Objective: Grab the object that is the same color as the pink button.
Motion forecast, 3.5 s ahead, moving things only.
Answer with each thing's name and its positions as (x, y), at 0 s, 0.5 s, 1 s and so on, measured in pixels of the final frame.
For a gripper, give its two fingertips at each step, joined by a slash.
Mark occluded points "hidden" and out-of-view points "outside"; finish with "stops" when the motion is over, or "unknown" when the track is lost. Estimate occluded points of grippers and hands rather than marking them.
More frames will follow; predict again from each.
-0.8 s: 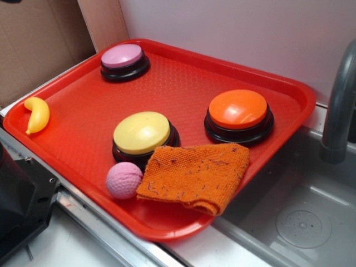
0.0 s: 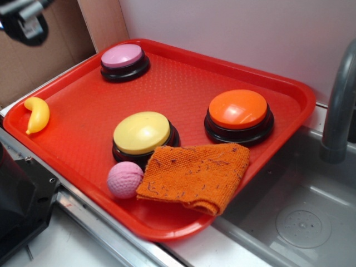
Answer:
pink dimpled ball: (125, 180) (125, 180) (125, 180) (124, 180) (118, 176) (107, 131) (86, 47) (61, 29)
robot's right gripper: (17, 28)/(41, 38) (66, 97)/(95, 111) (95, 149)/(129, 166) (113, 176)/(147, 193) (120, 185)/(145, 197) (108, 136)/(127, 147) (84, 56)/(104, 62) (54, 34)/(76, 39)

